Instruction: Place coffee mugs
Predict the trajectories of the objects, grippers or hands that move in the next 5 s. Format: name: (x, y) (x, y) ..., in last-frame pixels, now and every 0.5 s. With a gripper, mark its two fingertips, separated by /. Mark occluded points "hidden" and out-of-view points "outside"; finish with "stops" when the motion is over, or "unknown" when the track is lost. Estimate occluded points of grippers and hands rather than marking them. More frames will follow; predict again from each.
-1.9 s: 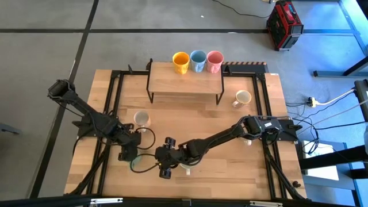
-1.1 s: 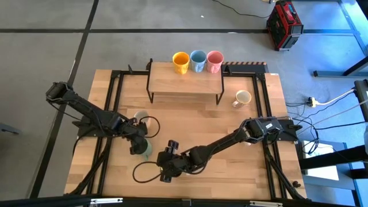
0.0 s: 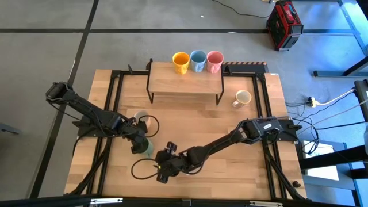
green mug: (145, 149) (146, 149) (147, 149) (147, 149) (147, 149) (147, 149) (146, 148) (143, 146) (141, 143) (141, 138) (144, 130)
robot's left gripper: (143, 139)/(143, 140) (144, 140)/(144, 141) (145, 140)/(145, 141) (145, 141)/(145, 141) (147, 141)/(147, 142) (147, 141)/(147, 142) (143, 140)/(143, 145) (137, 134)/(136, 138) (133, 128)/(132, 132) (129, 124)/(128, 128) (129, 123)/(127, 127)
robot's right gripper: (154, 166)/(157, 157) (149, 166)/(152, 157) (145, 165)/(147, 156) (146, 166)/(148, 157) (144, 168)/(145, 159) (144, 164)/(144, 163) (145, 165)/(145, 164) (142, 163)/(142, 163) (137, 159)/(137, 159) (136, 155)/(136, 154) (137, 145)/(137, 144)

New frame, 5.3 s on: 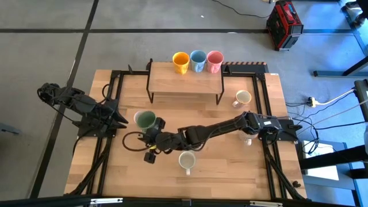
green mug: (147, 121) (149, 111) (152, 100) (153, 95) (154, 93) (156, 86) (154, 83) (151, 77) (150, 75) (153, 75) (159, 75)
robot's left gripper: (129, 124)/(127, 128) (129, 122)/(128, 126) (130, 120)/(129, 124) (130, 120)/(129, 124) (130, 119)/(129, 123) (130, 118)/(130, 122) (131, 116)/(130, 120) (131, 115)/(131, 119) (133, 111)/(133, 115) (134, 108)/(134, 112) (134, 105)/(134, 108)
robot's right gripper: (139, 137)/(139, 137) (142, 129)/(143, 129) (144, 115)/(144, 115) (145, 109)/(145, 108) (145, 105)/(146, 104) (147, 97)/(147, 97) (146, 97)/(146, 96) (144, 89)/(144, 89) (144, 89)/(144, 89) (148, 89)/(148, 88) (153, 88)/(153, 88)

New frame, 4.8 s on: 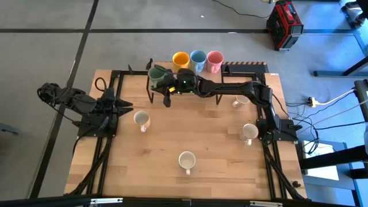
robot's left gripper: (134, 105)/(134, 109) (134, 103)/(134, 107) (134, 103)/(135, 107) (134, 103)/(134, 107) (134, 103)/(134, 107) (134, 104)/(134, 107) (134, 104)/(134, 107) (138, 105)/(138, 109) (145, 87)/(147, 91) (153, 70)/(156, 73) (152, 62)/(156, 67)
robot's right gripper: (151, 89)/(151, 88) (155, 86)/(155, 85) (156, 88)/(156, 86) (157, 89)/(159, 85) (160, 87)/(162, 82) (161, 86)/(163, 81) (166, 89)/(167, 83) (168, 96)/(170, 90) (187, 87)/(187, 80) (200, 78)/(200, 70) (203, 78)/(204, 71)

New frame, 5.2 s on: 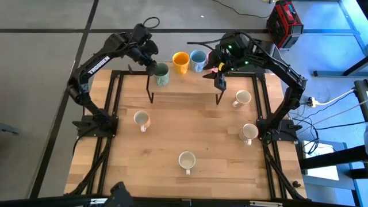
green mug: (161, 74) (158, 73) (158, 72) (158, 72) (158, 72) (158, 72) (161, 72) (163, 68) (162, 65) stops
robot's left gripper: (154, 64)/(158, 69) (157, 62)/(161, 67) (158, 65)/(161, 70) (157, 56)/(160, 61) (156, 59)/(159, 64) (156, 65)/(159, 69) (159, 65)/(159, 66) (159, 64)/(160, 65) (155, 58)/(155, 58) stops

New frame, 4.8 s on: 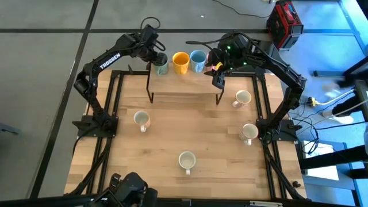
robot's left gripper: (154, 60)/(155, 60) (156, 60)/(156, 60) (155, 59)/(159, 60) (157, 47)/(160, 49) (174, 66)/(176, 70) (157, 74)/(160, 76) (157, 68)/(160, 70) (158, 68)/(161, 70) (159, 66)/(162, 68) (159, 68)/(161, 71) (158, 86)/(159, 90)
robot's right gripper: (204, 74)/(206, 67) (205, 74)/(206, 67) (205, 74)/(206, 67) (205, 74)/(206, 67) (204, 81)/(205, 74) (204, 84)/(204, 77) (205, 84)/(205, 77) (205, 84)/(205, 77) (205, 83)/(205, 77) (204, 84)/(204, 78) (196, 88)/(196, 81)

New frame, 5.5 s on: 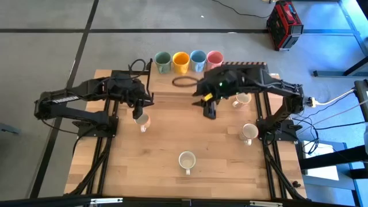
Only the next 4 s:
white mug: (242, 99) hidden hidden (242, 99) hidden hidden hidden hidden (224, 119)
robot's left gripper: (153, 100)/(154, 103) (153, 108)/(153, 111) stops
robot's right gripper: (192, 105)/(193, 97) (201, 114)/(203, 107) (222, 105)/(227, 101) (233, 98)/(239, 95) (239, 104)/(246, 99) (240, 106)/(243, 102) (240, 107)/(240, 106) (236, 109)/(236, 109) (224, 125)/(224, 125)

